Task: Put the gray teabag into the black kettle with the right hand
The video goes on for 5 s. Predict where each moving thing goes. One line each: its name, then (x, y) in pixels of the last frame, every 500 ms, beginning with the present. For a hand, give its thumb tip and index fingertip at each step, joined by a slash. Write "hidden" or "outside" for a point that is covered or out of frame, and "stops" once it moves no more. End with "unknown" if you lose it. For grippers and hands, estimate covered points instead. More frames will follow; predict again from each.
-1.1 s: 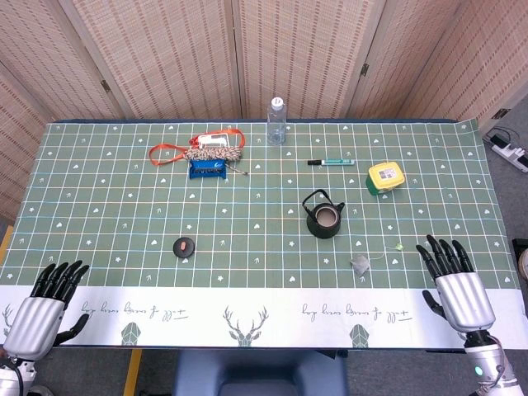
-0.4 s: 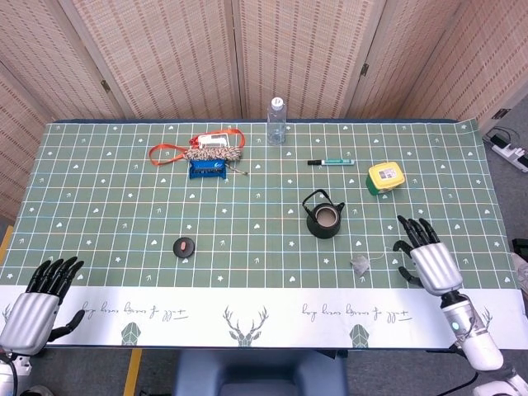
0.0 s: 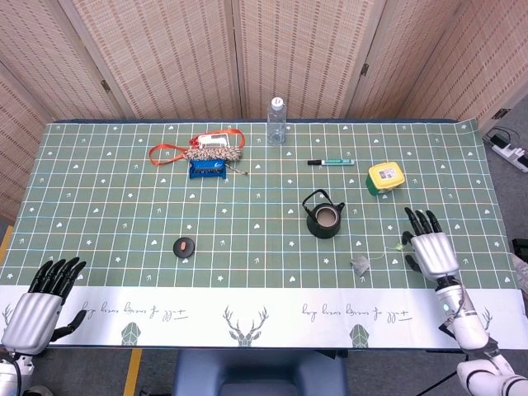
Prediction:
gray teabag: (360, 265) (360, 265) (360, 265) (360, 265) (360, 265) (360, 265) (360, 265) (360, 265) (353, 248) (341, 228) (333, 219)
left robot hand: (84, 311)/(85, 262) (85, 311)/(86, 263) (86, 311)/(87, 263) (84, 312)/(85, 263) (84, 312)/(85, 264) (84, 313)/(84, 264) (84, 312)/(85, 264) (83, 312)/(84, 263) (82, 310)/(82, 262) (79, 309)/(78, 260) (76, 307)/(75, 258)
right robot hand: (407, 257)/(403, 243) (408, 255)/(406, 243) (408, 255)/(405, 243) (401, 252)/(399, 243) (402, 250)/(400, 243) (400, 248)/(399, 244) (397, 246)/(396, 242) (390, 238)/(388, 234) (374, 222)/(373, 218) (361, 202)/(359, 197) (346, 192)/(344, 188)

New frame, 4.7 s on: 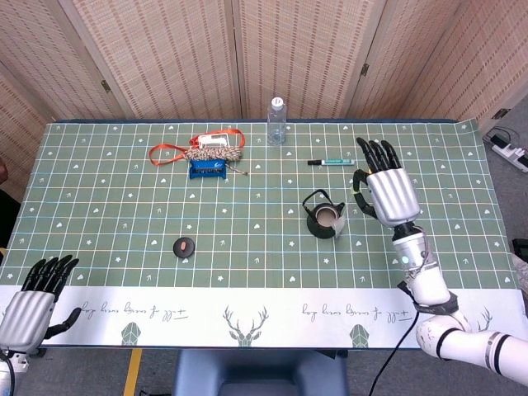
gray teabag: (338, 225) (331, 215) (327, 215) stops
right robot hand: (357, 195)/(356, 191) (340, 191)/(339, 186) (334, 196)/(332, 191) (351, 225)/(349, 221) (370, 266)/(349, 228) (367, 257)/(347, 215) (358, 249)/(341, 209) (344, 248)/(329, 216) (339, 245)/(325, 215) (336, 245)/(323, 217) (342, 246)/(329, 215)

